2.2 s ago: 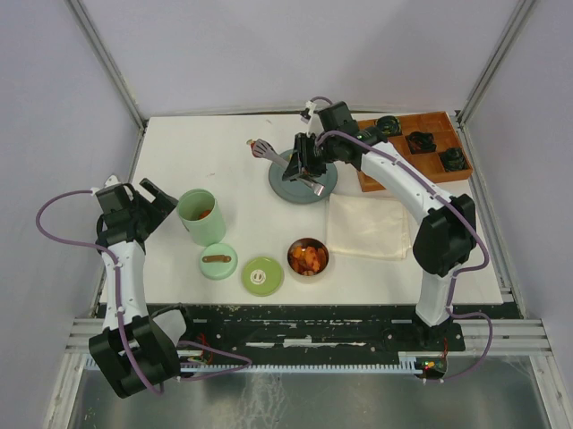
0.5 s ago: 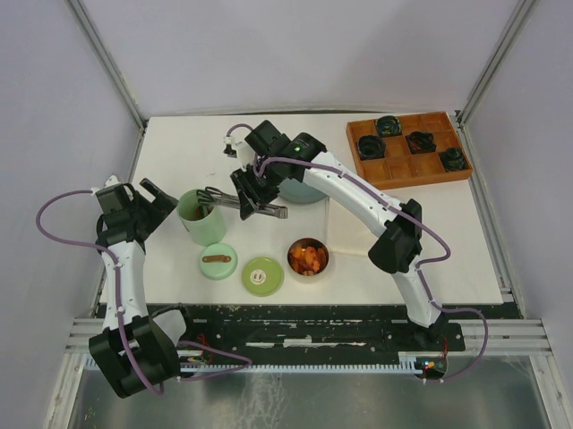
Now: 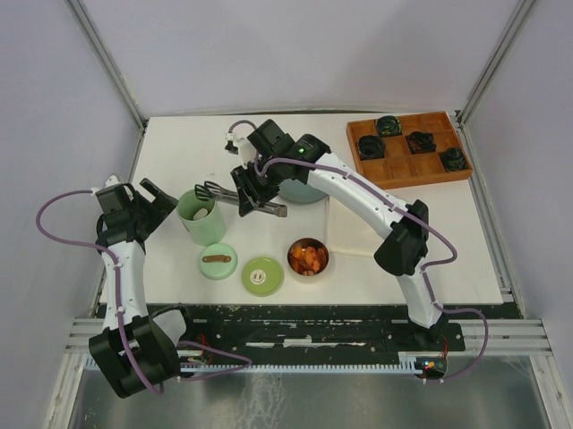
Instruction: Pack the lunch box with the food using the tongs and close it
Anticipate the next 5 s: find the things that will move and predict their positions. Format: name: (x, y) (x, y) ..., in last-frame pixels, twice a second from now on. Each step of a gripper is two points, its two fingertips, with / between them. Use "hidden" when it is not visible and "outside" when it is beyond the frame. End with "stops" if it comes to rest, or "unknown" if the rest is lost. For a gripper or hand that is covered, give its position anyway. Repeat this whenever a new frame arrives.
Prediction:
metal tongs: (240, 199) (297, 159) (323, 177) (308, 164) (310, 168) (310, 173) (311, 182) (309, 179) (290, 182) (260, 188) (238, 195)
yellow food piece: hidden hidden (295, 159) (295, 159) (295, 159) (295, 159) (298, 161) (295, 164) (268, 168) (227, 174) (198, 183)
robot's right gripper: (240, 214)/(248, 208) (291, 174)/(301, 172) (317, 188)/(328, 187) (306, 173)/(317, 172) (306, 177)/(318, 176) (304, 181)/(315, 180) (307, 193)/(315, 193) (305, 187)/(313, 187) (295, 183)/(302, 184) (262, 190)/(268, 190) (239, 212)/(245, 208)

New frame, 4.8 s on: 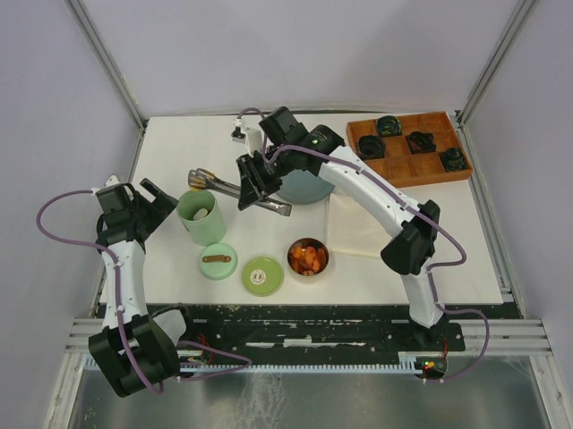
metal tongs: (239, 192) (237, 200) (235, 203) (248, 187) (355, 186) (435, 226) (436, 235) (433, 241) stops
yellow food piece: (198, 178) (197, 194) (194, 209) (192, 217) stops
robot's left gripper: (156, 222)/(175, 201) (156, 222)/(175, 201) (156, 222)/(175, 201) (156, 222)/(175, 201) (156, 222)/(175, 201) (155, 221)/(174, 200) (154, 221)/(174, 200) (150, 224)/(170, 202) (140, 215)/(159, 191) (158, 212)/(177, 190) (177, 205)/(195, 188)
robot's right gripper: (240, 206)/(246, 203) (237, 217)/(243, 214) (235, 217)/(243, 212) (247, 201)/(256, 195) (348, 190)/(360, 188) (420, 236)/(431, 241) (423, 244)/(435, 251) (418, 252)/(433, 260) (417, 246)/(439, 259) (418, 244)/(443, 258) (387, 211)/(403, 222)

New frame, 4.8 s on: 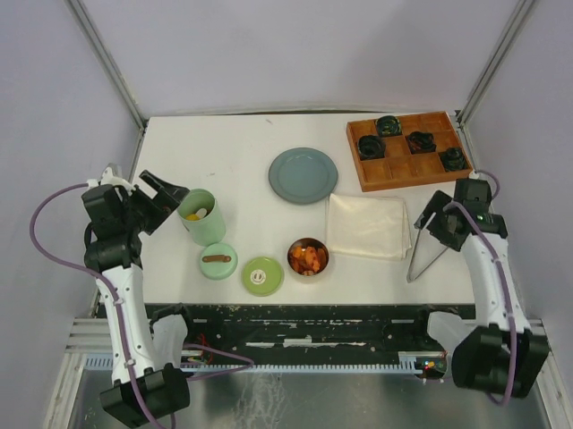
lime green round lid: (262, 276) (262, 276) (262, 276) (262, 276) (262, 276) (263, 277) (264, 278) (263, 273) (273, 257) (303, 249) (313, 256)
robot's left gripper: (167, 209)/(186, 189) (209, 204)/(230, 192) (210, 217)/(235, 209) (205, 225)/(231, 218) (204, 223)/(230, 216) (204, 223)/(230, 217) (203, 223)/(230, 216) (203, 224)/(229, 217) (212, 223)/(236, 218) (243, 223)/(264, 224) (262, 232)/(283, 235)
robot's right gripper: (416, 226)/(439, 240) (342, 235)/(357, 241) (286, 272)/(305, 271) (269, 278)/(288, 280) (272, 284)/(285, 289) (272, 285)/(279, 289) (276, 285)/(276, 286) (281, 275)/(281, 275) (296, 252)/(296, 252) (329, 252)/(329, 252) (335, 257)/(335, 257)

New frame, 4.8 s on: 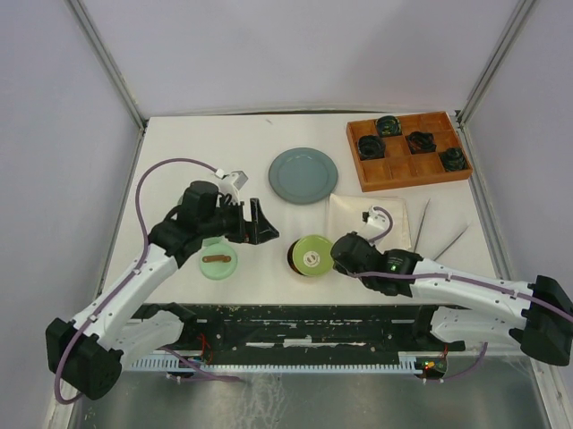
robot's left gripper: (256, 230)/(278, 233) (267, 238)/(288, 239) (276, 246)/(295, 247) (278, 249)/(296, 250) (281, 252)/(296, 253) (286, 251)/(296, 252) (285, 250)/(297, 251) (285, 247)/(296, 248) (287, 249)/(298, 250) (259, 187)/(289, 186) (161, 189)/(186, 171)
robot's right gripper: (336, 257)/(336, 257) (331, 257)/(331, 257) (330, 258)/(330, 258) (328, 260)/(335, 262) (323, 255)/(332, 258) (320, 253)/(329, 255) (319, 254)/(327, 256) (317, 244)/(326, 245) (327, 234)/(335, 234) (322, 222)/(339, 220) (296, 225)/(312, 226)

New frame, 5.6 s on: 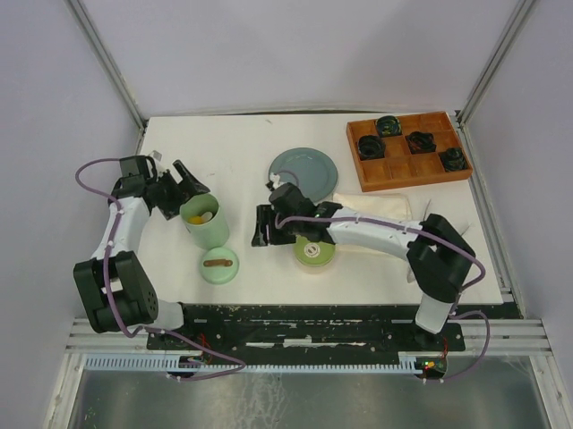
red and white food piece: (206, 217) (208, 218) (210, 219) (220, 222) (235, 226) hidden hidden hidden hidden hidden hidden
yellow food piece: (196, 220) (198, 222) (201, 223) (210, 225) (226, 229) (228, 231) hidden hidden hidden hidden hidden
tall mint green container: (205, 221) (207, 222) (209, 223) (218, 226) (234, 230) (239, 232) stops
mint lid with brown strap: (218, 265) (220, 268) (223, 269) (237, 263) (255, 247) (252, 229) (241, 228) (238, 221) stops
robot's left gripper: (190, 207)/(209, 190) (194, 209)/(212, 192) (195, 209)/(213, 193) (201, 210)/(219, 195) (225, 213)/(244, 198) (223, 207)/(242, 190) (195, 198)/(214, 178) (192, 210)/(211, 190) (196, 212)/(213, 194) (204, 217)/(218, 202) (211, 226)/(223, 213)
robot's right gripper: (254, 243)/(270, 242) (221, 263)/(229, 249) (220, 272)/(223, 262) (244, 265)/(244, 265) (260, 245)/(260, 245) (258, 224)/(258, 224) (245, 223)/(245, 223) (239, 213)/(239, 213) (236, 217)/(236, 217) (240, 214)/(240, 214) (237, 218)/(242, 213)

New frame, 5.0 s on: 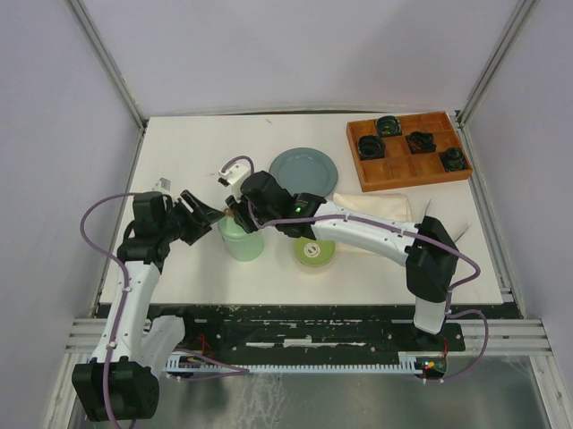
tall mint green container: (241, 233) (241, 233) (241, 233) (241, 233) (241, 236) (244, 243) (248, 249) (251, 251) (252, 252) (252, 253) (249, 248)
mint lid with brown strap: (238, 221) (238, 221) (238, 221) (238, 221) (238, 224) (242, 231) (245, 237) (249, 239) (250, 241) (249, 241) (246, 237)
robot's left gripper: (211, 226)/(223, 213) (211, 227)/(224, 215) (213, 228)/(225, 217) (215, 226)/(226, 216) (217, 231)/(229, 220) (221, 239)/(232, 227) (225, 247)/(237, 235) (230, 248)/(237, 240) (229, 251)/(238, 240) (229, 252)/(239, 242) (229, 245)/(233, 240)
robot's right gripper: (237, 218)/(242, 213) (239, 201)/(254, 192) (247, 207)/(259, 206) (248, 207)/(257, 209) (246, 211)/(257, 213) (250, 219)/(264, 221) (256, 228)/(270, 230) (261, 230)/(274, 231) (265, 240)/(278, 243) (265, 243)/(271, 245) (265, 234)/(270, 235)

